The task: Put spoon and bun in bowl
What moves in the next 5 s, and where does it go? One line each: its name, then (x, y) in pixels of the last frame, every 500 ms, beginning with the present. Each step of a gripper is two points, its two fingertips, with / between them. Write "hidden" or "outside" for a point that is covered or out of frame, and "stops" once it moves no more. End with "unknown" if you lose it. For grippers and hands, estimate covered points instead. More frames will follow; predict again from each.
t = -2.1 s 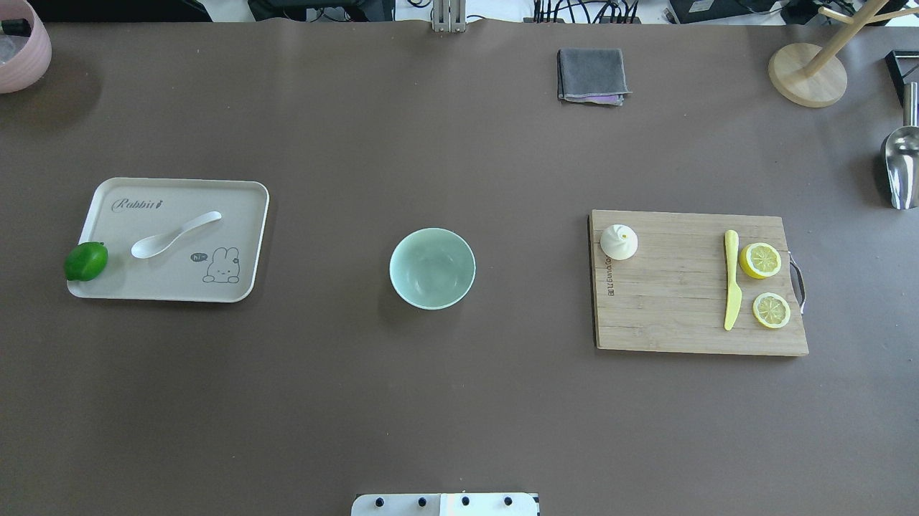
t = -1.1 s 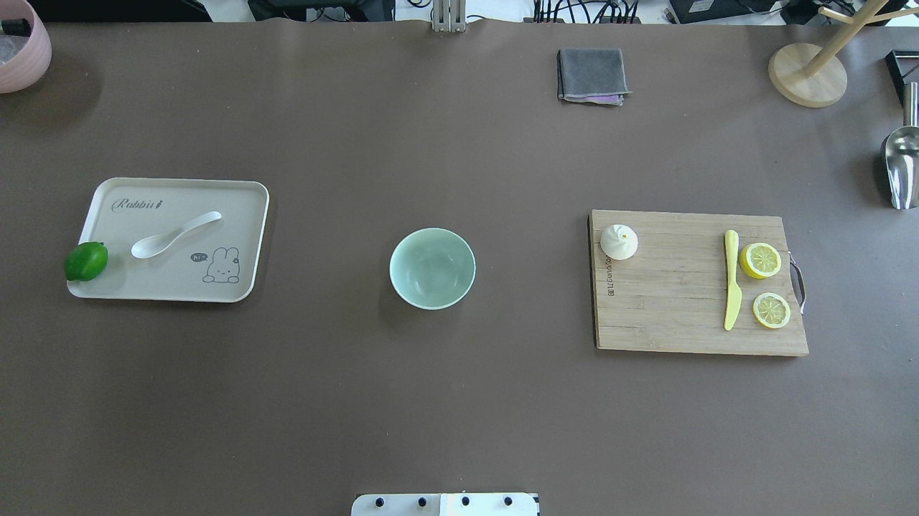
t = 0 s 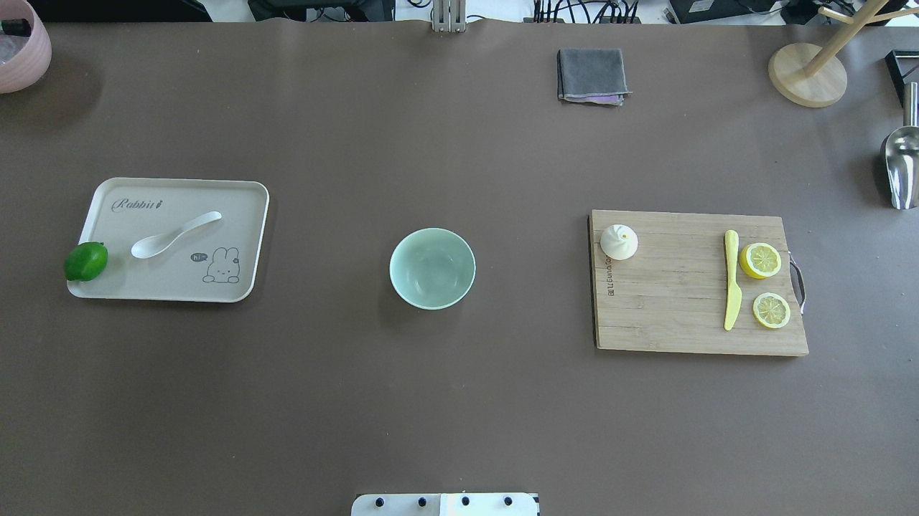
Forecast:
robot's left gripper: outside outside outside outside/(15, 171) (94, 160)/(124, 191) (157, 182)/(181, 214) (171, 195)/(194, 227) (170, 203)/(193, 233) (177, 213)/(197, 240) (182, 219)/(199, 242) (186, 223)/(197, 237)
robot's right gripper: outside outside outside outside (914, 181)/outside (862, 187)/(912, 185) (791, 198)/(837, 194) (731, 203)/(777, 199) (714, 201)/(761, 199) (709, 203)/(755, 200) (705, 202)/(752, 200)

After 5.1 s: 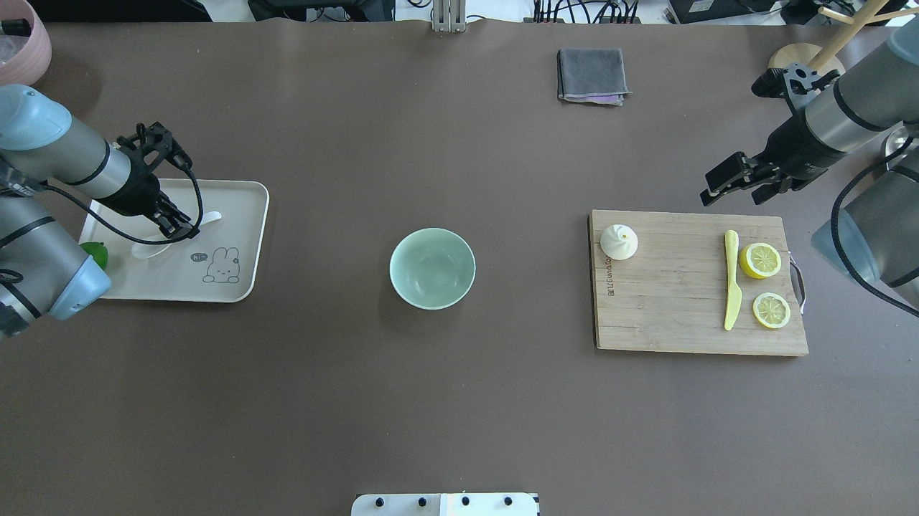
white ceramic spoon: (172, 236) (179, 233) (228, 204) (287, 177) (321, 187) (354, 199) (369, 210) (409, 240) (426, 251) (439, 259) (438, 254)
white steamed bun: (619, 241) (619, 241) (619, 241) (619, 241) (620, 242) (619, 243) (598, 231) (586, 215) (565, 210) (543, 205) (481, 233)
robot's left gripper: (187, 223)/(197, 237) (196, 222)/(200, 228) (238, 188)/(245, 190) (287, 159)/(295, 158) (335, 168)/(344, 166) (353, 178)/(362, 177) (367, 189)/(375, 188) (405, 221)/(414, 220) (422, 230)/(431, 228) (407, 219)/(443, 212) (293, 162)/(342, 159)
robot's right gripper: (704, 202)/(751, 200) (689, 199)/(737, 199) (652, 199)/(701, 198) (631, 212)/(682, 211) (610, 243)/(658, 241) (608, 248)/(645, 246) (595, 235)/(609, 235) (584, 218)/(594, 219) (571, 208)/(579, 209) (542, 208)/(550, 208) (477, 236)/(485, 236)

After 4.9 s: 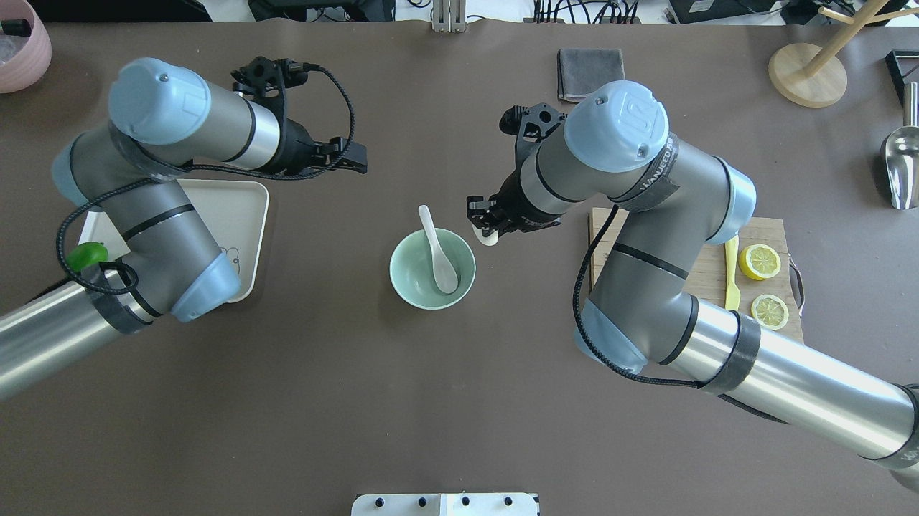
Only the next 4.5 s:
white steamed bun: (487, 229) (449, 254) (448, 270) (449, 281) stops
robot's left gripper: (314, 172)/(363, 167) (213, 134)/(265, 134) (201, 128)/(255, 128) (147, 85)/(205, 89) (27, 77)/(89, 79) outside outside outside stops
robot's right gripper: (486, 231)/(494, 231) (446, 254)/(454, 254) (429, 256)/(460, 257) (454, 226)/(509, 226) (624, 181)/(675, 175) (809, 140)/(860, 139) outside outside outside outside

